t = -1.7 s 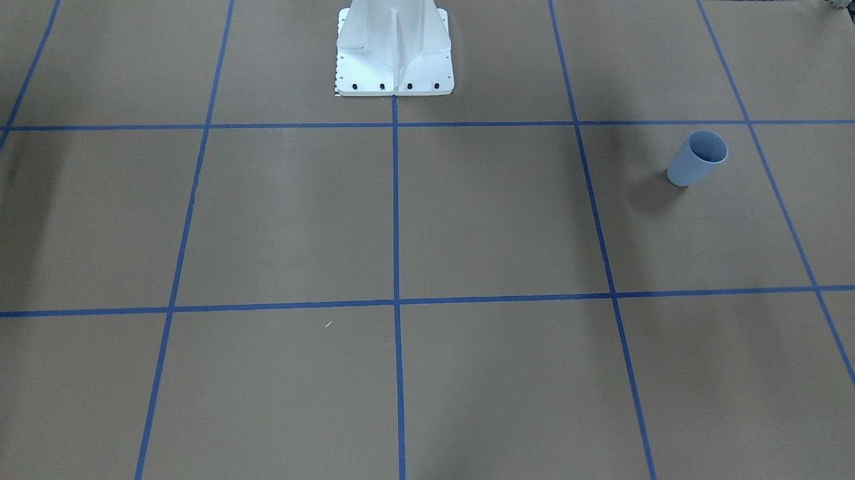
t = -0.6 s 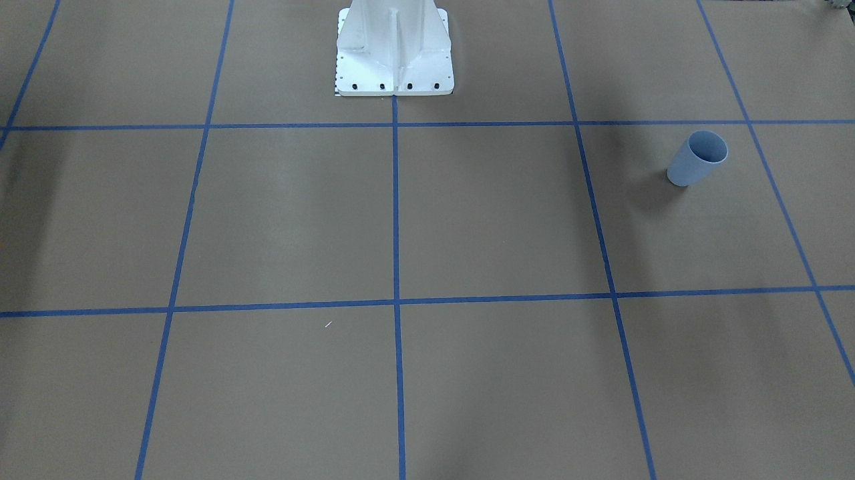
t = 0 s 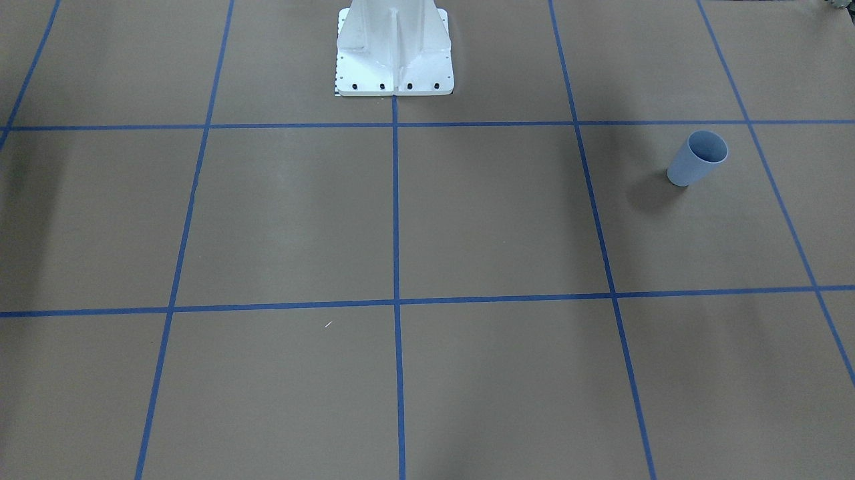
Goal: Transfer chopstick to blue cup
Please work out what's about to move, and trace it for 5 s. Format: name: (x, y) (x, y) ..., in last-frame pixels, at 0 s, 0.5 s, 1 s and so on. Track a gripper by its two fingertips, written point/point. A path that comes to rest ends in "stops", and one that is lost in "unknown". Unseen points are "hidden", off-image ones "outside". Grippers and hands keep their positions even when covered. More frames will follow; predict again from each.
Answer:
blue cup: (696, 159) (696, 159) (696, 159) (696, 159) (696, 159) (693, 159) (681, 159) (668, 160) (567, 190) (501, 211) (442, 231)
robot's left gripper: outside outside/(840, 157) (812, 146)/(771, 145) (770, 145)/(731, 144) (755, 150)/(716, 149) (738, 155)/(702, 154) (713, 156)/(709, 156) (691, 155)/(689, 155) (596, 186)/(593, 187) (481, 200)/(479, 201) (442, 223)/(440, 224)

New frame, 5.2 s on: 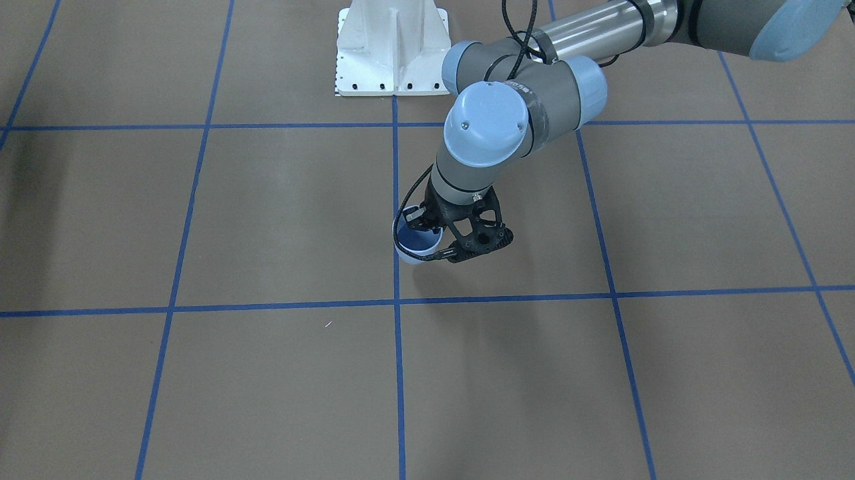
blue cup: (418, 239) (406, 234) (401, 236) (397, 239) stops
robot's left gripper: (437, 227)/(435, 228) (427, 226)/(425, 226) (417, 229)/(415, 230) (414, 234)/(412, 235) (419, 234)/(401, 238) (433, 224)/(384, 233) (454, 190)/(398, 197) (537, 160)/(479, 164) (615, 157)/(554, 160) (633, 151)/(570, 154) (632, 152)/(569, 155)

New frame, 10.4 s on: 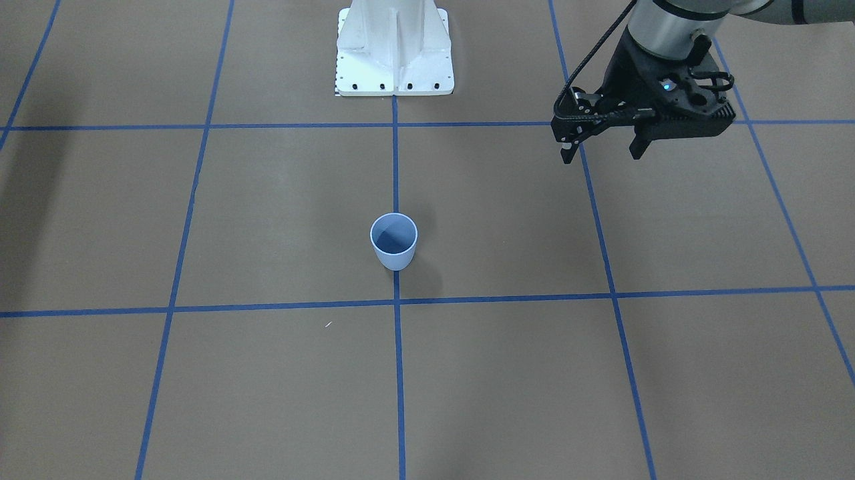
pink chopstick: hidden hidden hidden hidden (139, 185) (294, 150) (361, 146) (381, 161) (391, 181) (393, 192) (393, 201)
robot's left gripper: (630, 155)/(567, 158) (633, 155)/(570, 159) (636, 157)/(575, 162) (642, 162)/(582, 167) (646, 163)/(586, 169) (664, 166)/(604, 173) (674, 169)/(615, 176) (678, 170)/(619, 177) (682, 170)/(623, 178) (688, 169)/(629, 178) (692, 169)/(633, 178)
robot's right gripper: outside outside outside outside (116, 111)/(110, 110) (286, 80)/(280, 80) (367, 86)/(361, 85) (395, 118)/(390, 117) (395, 133)/(390, 132) (395, 152)/(390, 151) (396, 167)/(389, 166)

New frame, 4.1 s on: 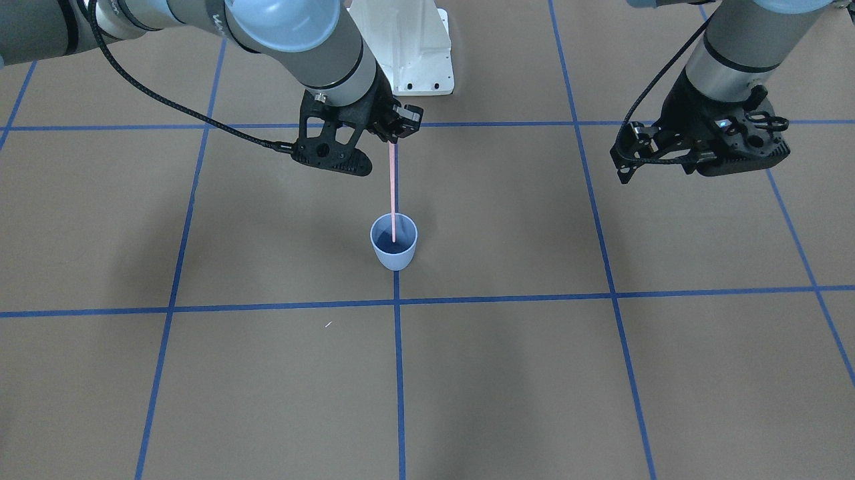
pink chopstick: (393, 184) (393, 193) (393, 203) stops
robot's left gripper: (682, 170)/(623, 178) (689, 169)/(630, 178) (693, 169)/(634, 178) (701, 169)/(641, 178) (749, 174)/(686, 182) (846, 179)/(779, 185) outside outside outside outside outside
robot's right gripper: (394, 135)/(389, 134) (395, 155)/(390, 155) (397, 169)/(389, 168) (407, 189)/(364, 185) (273, 248)/(211, 246) (19, 259)/outside outside outside outside stops

